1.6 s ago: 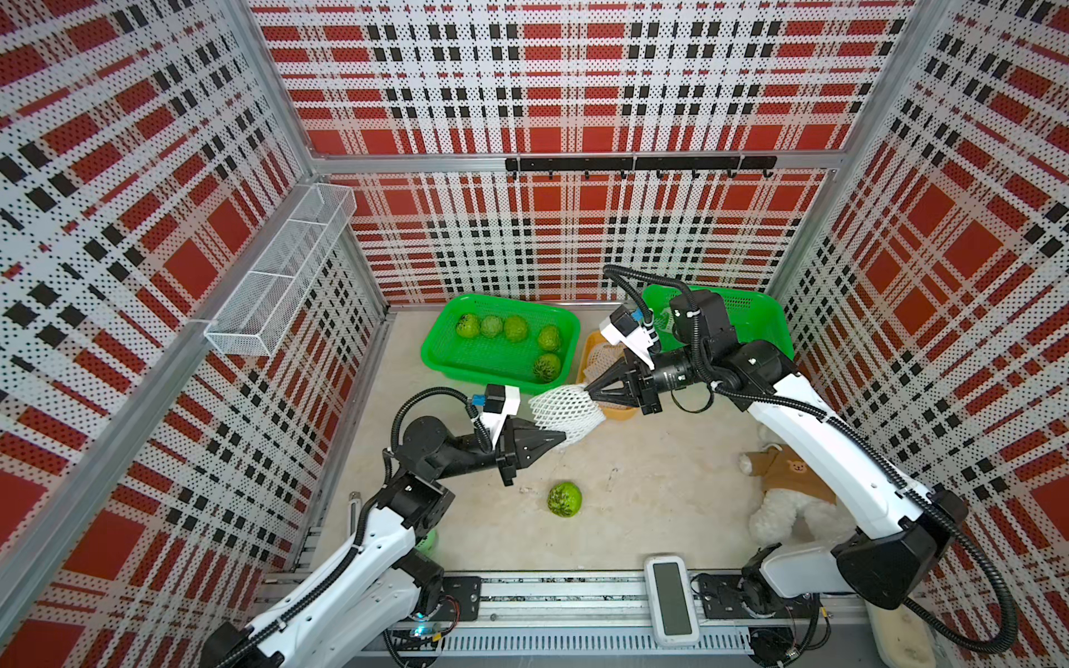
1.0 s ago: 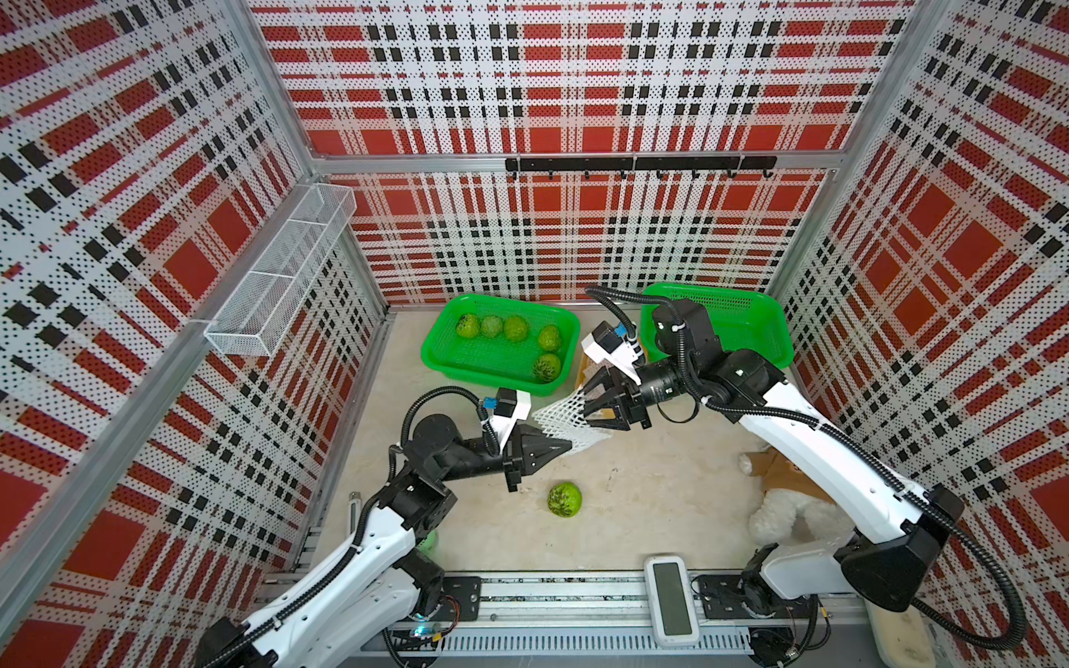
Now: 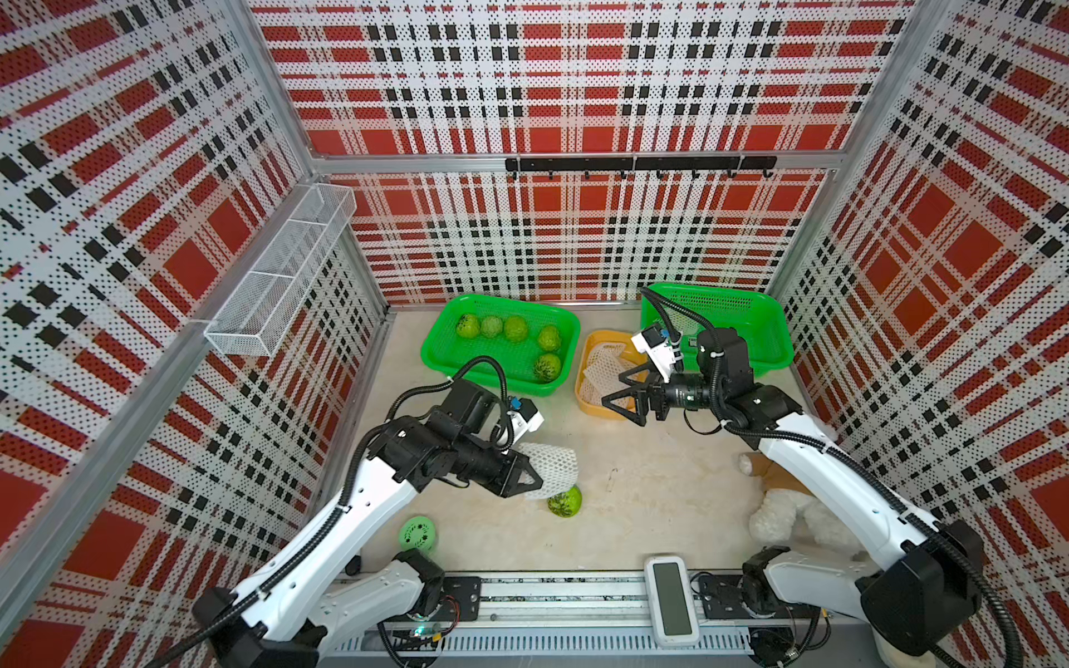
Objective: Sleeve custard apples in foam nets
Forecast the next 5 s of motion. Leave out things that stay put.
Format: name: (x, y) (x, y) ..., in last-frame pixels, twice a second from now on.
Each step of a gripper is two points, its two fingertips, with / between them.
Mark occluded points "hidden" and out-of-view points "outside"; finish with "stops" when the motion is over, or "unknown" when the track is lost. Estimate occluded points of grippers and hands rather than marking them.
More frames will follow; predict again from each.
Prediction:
white foam net: (550, 469) (552, 481) (556, 492) (561, 495) (562, 497) (560, 495) (555, 492) (563, 491) stops
robot's left gripper: (540, 485)/(541, 486) (535, 499)/(537, 500) (546, 501)/(548, 502) (556, 495)/(565, 501) (553, 498)/(567, 507) (546, 498)/(563, 508) (512, 464)/(552, 478) (490, 436)/(530, 442) (498, 439)/(536, 444) stops
robot's right gripper: (604, 400)/(620, 378) (599, 449)/(621, 419) (602, 464)/(624, 432) (596, 489)/(613, 451) (577, 523)/(589, 478) (561, 516)/(571, 477) (553, 510)/(560, 480) (564, 514)/(574, 479) (575, 515)/(589, 477) (571, 513)/(587, 472) (551, 510)/(569, 471)

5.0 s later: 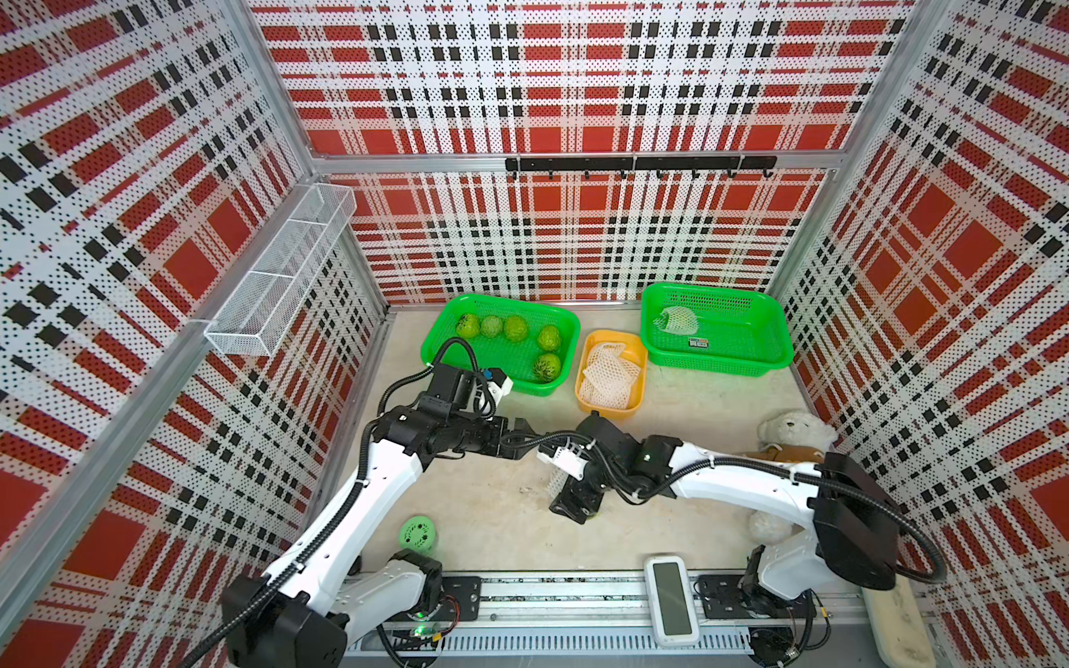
white foam net: (570, 488) (571, 489) (571, 489) (571, 490) (570, 491) (574, 493) (579, 493) (584, 494) (592, 497) (603, 502) (604, 505)
green custard apple: (581, 499) (583, 501) (585, 503) (584, 503) (580, 505) (583, 506) (587, 506) (592, 506) (599, 507) (612, 512) (614, 515)
robot's left gripper: (501, 436)/(537, 442) (497, 437)/(533, 441) (496, 434)/(532, 437) (490, 427)/(524, 428) (507, 434)/(538, 441) (529, 451)/(558, 464) (546, 451)/(578, 468) (534, 460)/(567, 484) (531, 464)/(559, 492) (527, 440)/(551, 465) (533, 432)/(554, 455)
robot's right gripper: (551, 510)/(569, 471) (553, 508)/(574, 470) (554, 501)/(577, 467) (557, 502)/(574, 476) (566, 504)/(578, 480) (567, 508)/(580, 482) (571, 506)/(585, 483) (573, 505)/(587, 483) (580, 509)/(593, 487) (587, 516)/(602, 485) (595, 524)/(613, 495)

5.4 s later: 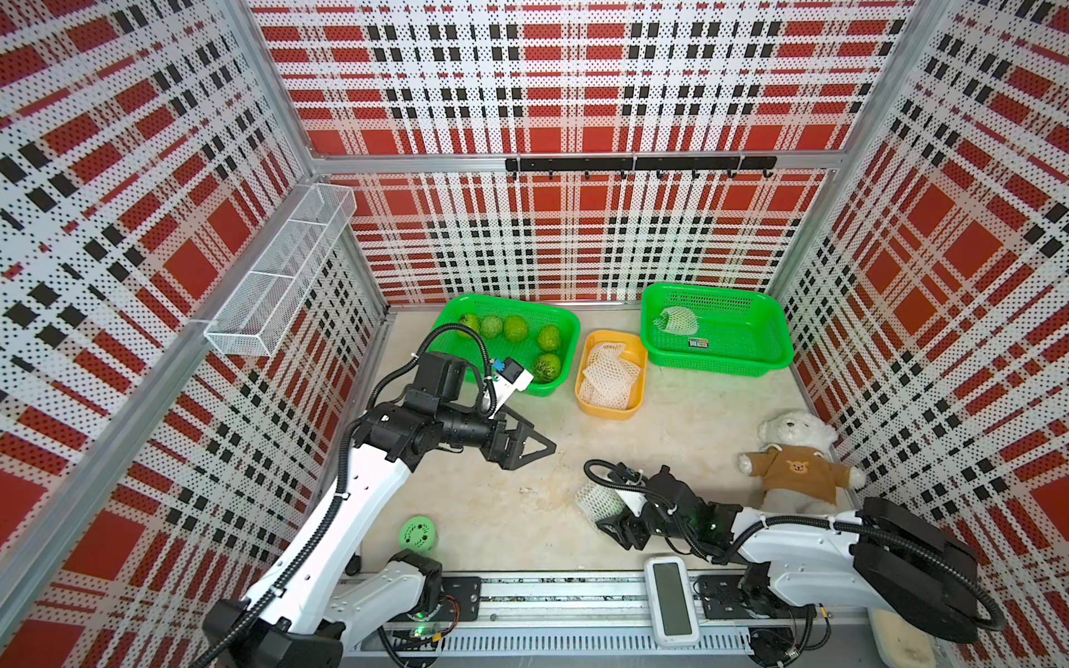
white foam net: (603, 506) (568, 468) (563, 461) (561, 463) (563, 459) (558, 456) (566, 459) (575, 469) (573, 466) (563, 457) (556, 447)
green custard apple: (613, 516) (577, 478) (572, 471) (571, 473) (575, 469) (570, 466) (574, 473) (576, 482) (574, 482) (568, 476) (563, 464)
robot's left gripper: (533, 428)/(553, 448) (497, 400)/(525, 412) (486, 391)/(515, 397) (487, 390)/(515, 396) (484, 393)/(513, 398) (454, 394)/(487, 396) (453, 393)/(486, 395) (480, 403)/(509, 403) (533, 456)/(557, 456) (545, 448)/(558, 448) (553, 446)/(554, 446)
robot's right gripper: (598, 523)/(614, 501) (559, 479)/(574, 457) (558, 489)/(577, 459) (565, 494)/(585, 457) (566, 481)/(582, 443) (554, 479)/(567, 445) (562, 478)/(573, 452) (575, 495)/(585, 468) (569, 487)/(583, 461) (556, 477)/(571, 452) (549, 476)/(574, 441)

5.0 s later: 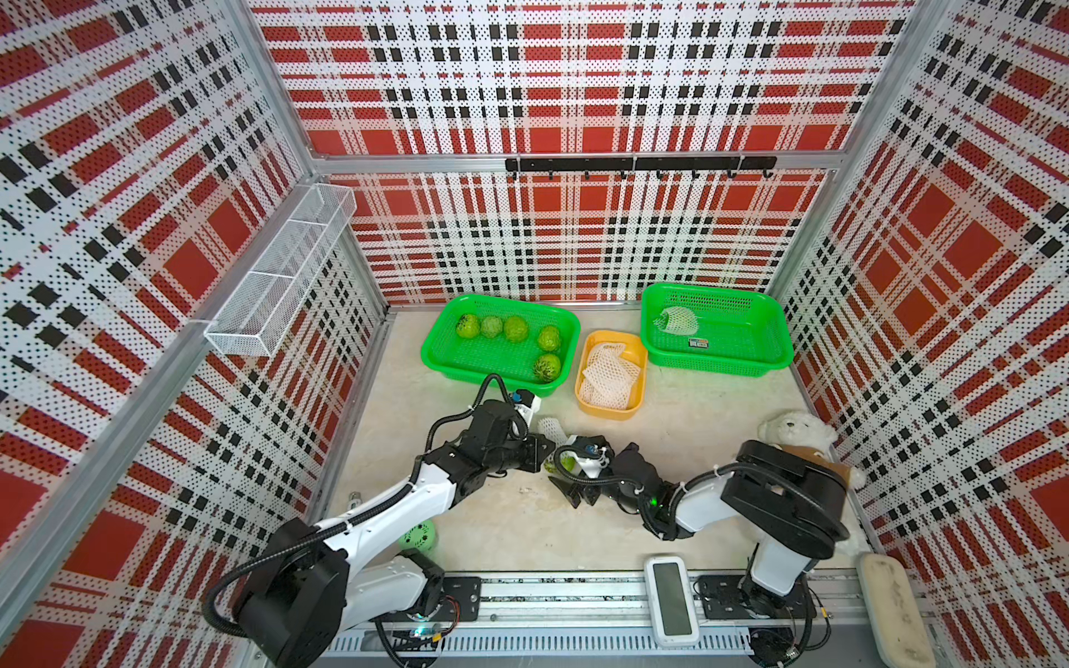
white foam net: (556, 446) (556, 447) (556, 448) (559, 451) (563, 458) (567, 461) (571, 464) (572, 462) (576, 449) (582, 449) (591, 453)
green custard apple: (563, 463) (561, 462) (560, 461) (560, 462) (562, 466) (567, 469) (572, 471) (575, 470) (581, 457) (586, 455) (592, 459)
robot's left gripper: (554, 447)/(555, 447) (538, 444)/(554, 446) (525, 420)/(548, 418) (550, 431)/(552, 431) (549, 460)/(551, 460) (553, 453)/(562, 456) (557, 455)/(568, 459) (552, 455)/(572, 463) (523, 447)/(557, 457) (549, 438)/(576, 473) (586, 446)/(601, 496)
robot's right gripper: (551, 476)/(576, 441) (575, 480)/(599, 450) (578, 478)/(603, 454) (584, 473)/(608, 453) (581, 475)/(599, 453) (571, 483)/(586, 451) (561, 486)/(578, 454) (561, 479)/(579, 452) (568, 472)/(580, 453) (580, 474)/(587, 460) (594, 480)/(599, 471)

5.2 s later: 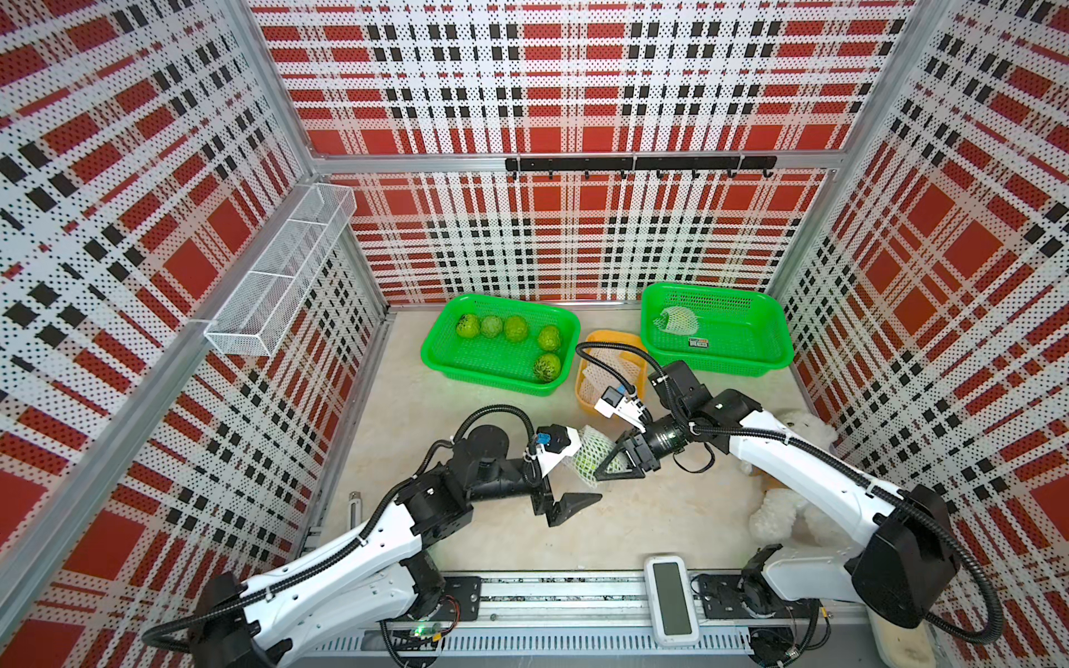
white foam net: (595, 453) (593, 447) (583, 435) (580, 437) (593, 458) (586, 449) (575, 437) (577, 442) (583, 453) (583, 453) (598, 415)
green custard apple: (595, 459) (592, 453) (580, 440) (578, 440) (592, 461) (587, 454) (573, 438) (573, 441) (581, 453) (583, 454) (601, 415)
robot's left gripper: (583, 446)/(600, 498) (582, 441)/(600, 478) (574, 437)/(593, 465) (569, 433)/(582, 461) (587, 454)/(593, 485) (580, 447)/(587, 479) (561, 427)/(575, 453) (569, 434)/(579, 462) (578, 448)/(585, 478) (577, 448)/(584, 480) (560, 425)/(579, 479)
robot's right gripper: (597, 476)/(600, 468) (592, 466)/(596, 464) (591, 464)/(596, 461) (616, 477)/(615, 440) (615, 486)/(610, 427) (597, 494)/(591, 433) (587, 485)/(591, 432) (594, 479)/(604, 415) (594, 488)/(593, 424) (591, 479)/(588, 441) (594, 443)/(599, 412)

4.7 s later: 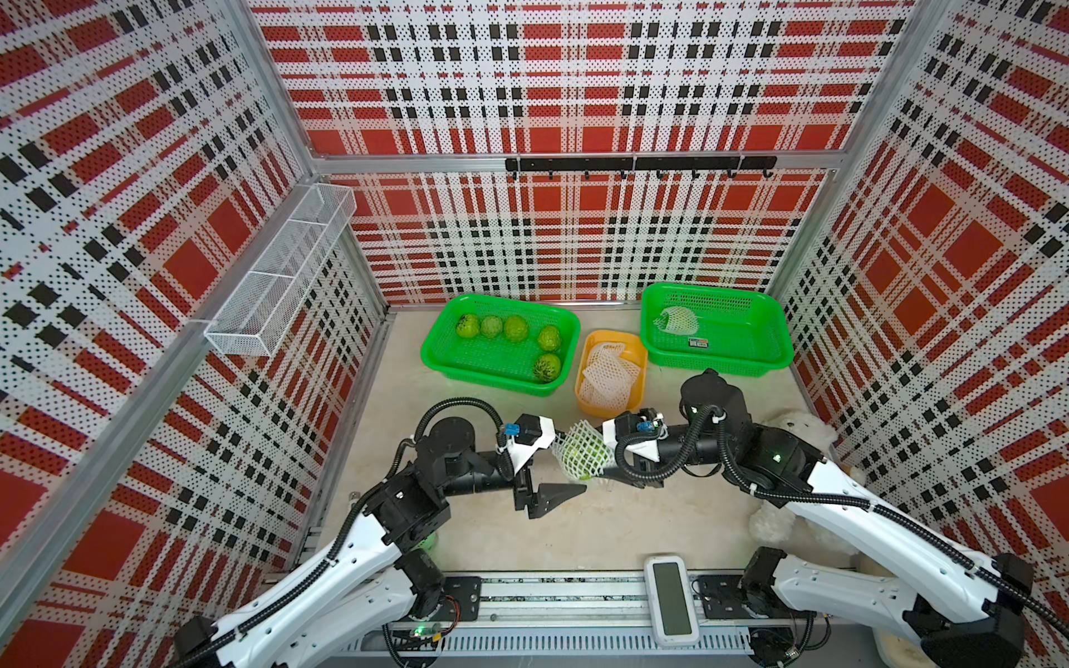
white foam net: (583, 451) (608, 391) (688, 322) (714, 326) (710, 328) (713, 331) hidden hidden (717, 329) stops
green custard apple: (585, 453) (611, 391) (693, 324) (719, 327) (716, 328) (718, 331) hidden hidden (720, 329) stops
green custard apple: (548, 366) (548, 366) (548, 366) (548, 366) (548, 366) (548, 366) (548, 367) (547, 368) (541, 389) (559, 468) (570, 481)
robot's left gripper: (574, 439)/(585, 489) (543, 411)/(570, 459) (545, 407)/(574, 449) (534, 371)/(569, 394) (521, 330)/(553, 333) (529, 349)/(556, 350) (543, 365)/(566, 368) (537, 364)/(560, 367) (526, 392)/(550, 400) (547, 472)/(570, 484) (552, 476)/(587, 495)
robot's right gripper: (591, 472)/(590, 435) (609, 403)/(623, 380) (697, 320)/(721, 315) (716, 328)/(737, 329) (702, 322)/(739, 325) (710, 278)/(751, 283) (677, 282)/(709, 285) (605, 333)/(635, 325) (602, 361)/(622, 358) (608, 359)/(612, 358) (608, 351)/(616, 349)

